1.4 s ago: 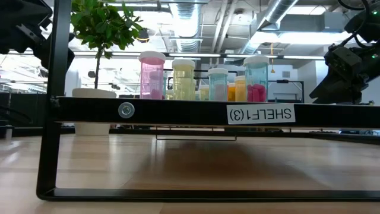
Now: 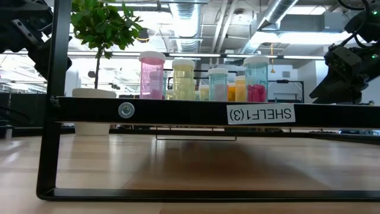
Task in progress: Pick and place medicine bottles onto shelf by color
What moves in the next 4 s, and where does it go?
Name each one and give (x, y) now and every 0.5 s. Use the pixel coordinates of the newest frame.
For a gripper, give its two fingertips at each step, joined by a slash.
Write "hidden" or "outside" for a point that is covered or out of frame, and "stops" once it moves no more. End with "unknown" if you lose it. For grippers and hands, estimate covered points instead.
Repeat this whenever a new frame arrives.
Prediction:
robot's left gripper: (68, 41)/(49, 16) (88, 45)/(75, 30) stops

